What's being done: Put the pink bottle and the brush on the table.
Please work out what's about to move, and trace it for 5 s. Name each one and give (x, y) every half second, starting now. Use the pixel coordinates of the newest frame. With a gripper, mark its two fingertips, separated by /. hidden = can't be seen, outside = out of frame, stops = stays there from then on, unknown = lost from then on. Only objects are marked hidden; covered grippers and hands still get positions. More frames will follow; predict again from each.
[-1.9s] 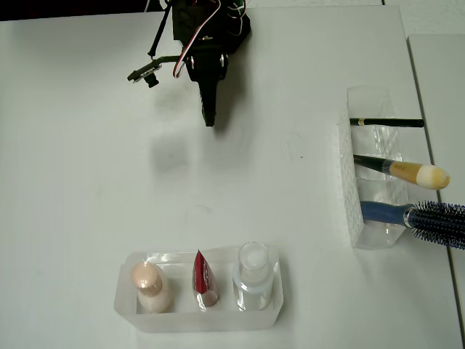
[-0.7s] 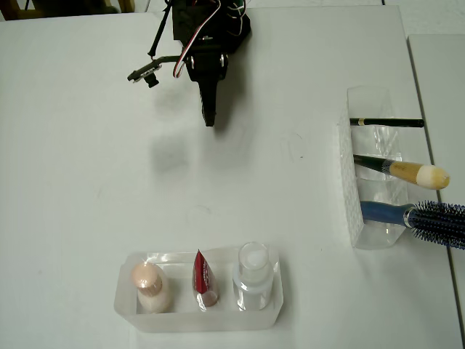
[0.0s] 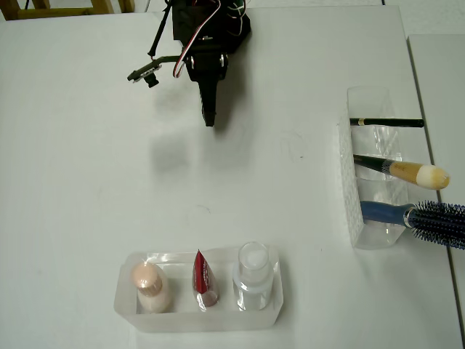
gripper: (208, 125)/(208, 125) (208, 125)/(208, 125) (208, 125)/(208, 125) (208, 125)/(208, 125) (208, 125)/(208, 125) (206, 126)/(206, 126) (201, 121)/(201, 121) (190, 113)/(190, 113) (181, 118)/(181, 118) (165, 136)/(165, 136) (158, 158)/(158, 158)

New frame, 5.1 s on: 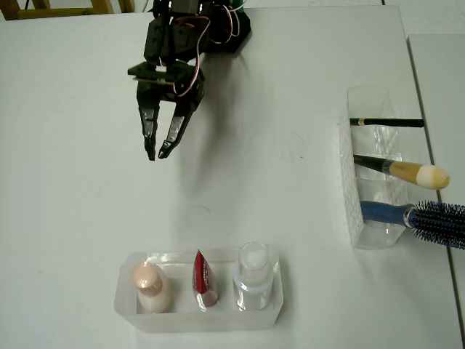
gripper: (158, 162)/(158, 162) (149, 199)/(149, 199) (143, 223)/(160, 225) (125, 244)/(159, 250) (121, 258)/(169, 267) (116, 274)/(168, 285) (122, 289)/(181, 299) (119, 303)/(163, 310) (120, 307)/(153, 313) (120, 309)/(142, 313) (121, 309)/(136, 311)

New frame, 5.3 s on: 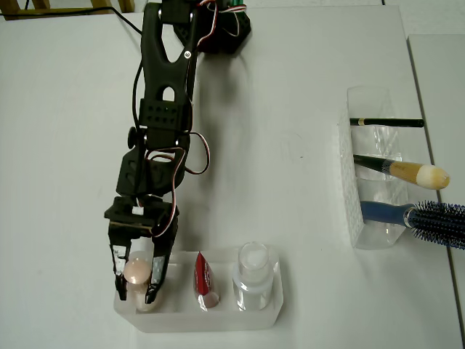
pink nail polish bottle: (142, 285) (140, 274) (131, 255) (132, 227) (138, 187) (128, 150) (88, 119) (66, 92) (52, 77) (45, 74) (39, 77)
gripper: (122, 306)/(137, 309) (117, 297)/(132, 299) (106, 276)/(121, 279) (107, 246)/(123, 249) (118, 204)/(134, 207) (109, 165)/(123, 169) (64, 128)/(76, 135) (39, 100)/(49, 109) (17, 69)/(24, 79) (11, 66)/(17, 75) (5, 66)/(9, 76)

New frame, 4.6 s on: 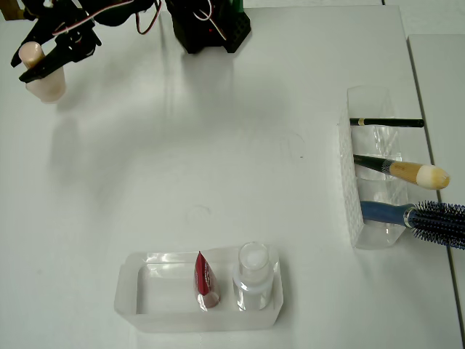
pink nail polish bottle: (44, 74) (41, 78) (51, 84) (56, 84) (58, 84) stops
gripper: (9, 65)/(14, 74) (5, 67)/(9, 77) (17, 75)/(21, 85) (24, 77)/(28, 86) (25, 76)/(30, 85) (30, 79)/(43, 105) (33, 74)/(56, 119) (26, 69)/(55, 123) (14, 63)/(47, 120) (14, 63)/(51, 116) (45, 96)/(96, 134)

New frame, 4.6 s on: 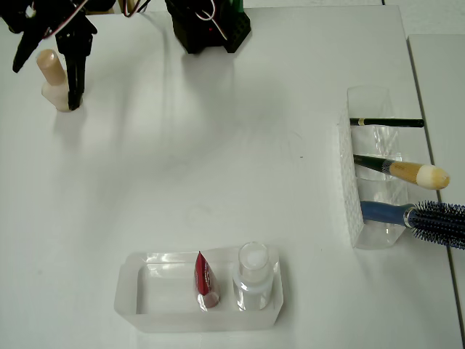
gripper: (17, 69)/(56, 118) (57, 102)/(112, 137) (142, 134)/(213, 145) (233, 157)/(295, 146) (303, 175)/(350, 154) (373, 176)/(407, 149) (395, 198)/(423, 172) (404, 197)/(425, 176) (412, 198)/(428, 181) (413, 200)/(423, 188) (415, 195)/(419, 191)

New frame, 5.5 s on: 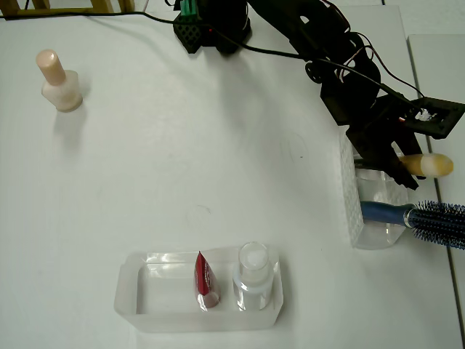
makeup brush with gold ferrule: (406, 164) (396, 143) (373, 116) (327, 93) (246, 87) hidden hidden hidden hidden (94, 94) (102, 99)
gripper: (411, 194)/(415, 190) (402, 176)/(404, 174) (404, 132)/(407, 130) (351, 115)/(355, 113) (235, 119)/(239, 118) (180, 103)/(184, 103) (140, 98)/(144, 98) (108, 98)/(111, 99) (87, 103)/(90, 104) (86, 116)/(89, 116) (100, 117)/(103, 117)

